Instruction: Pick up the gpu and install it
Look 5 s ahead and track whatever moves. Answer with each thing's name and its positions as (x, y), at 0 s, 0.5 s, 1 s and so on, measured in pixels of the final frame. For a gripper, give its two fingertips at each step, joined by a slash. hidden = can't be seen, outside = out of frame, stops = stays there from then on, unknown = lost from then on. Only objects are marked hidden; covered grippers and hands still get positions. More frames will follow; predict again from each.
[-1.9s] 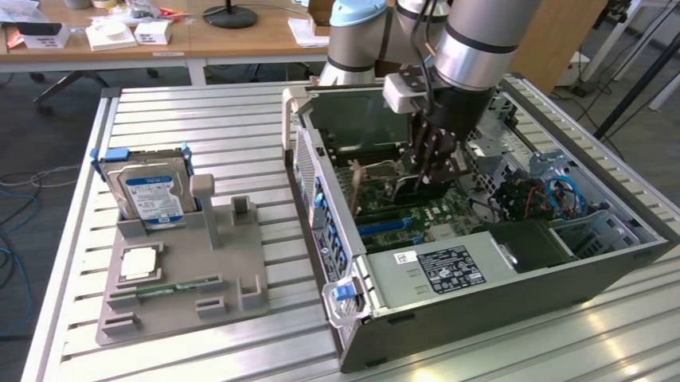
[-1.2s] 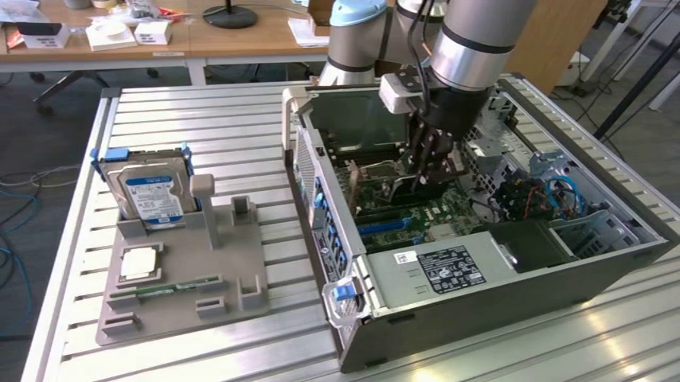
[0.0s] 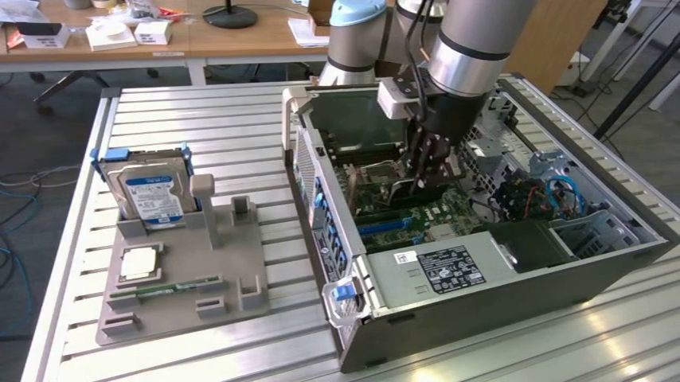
gripper: (411, 185)/(416, 193) (410, 188)/(415, 196) (409, 190)/(414, 198) (409, 192)/(413, 200) (409, 193)/(413, 201) (408, 194)/(412, 202) (407, 195)/(412, 203) (407, 197)/(411, 205) stops

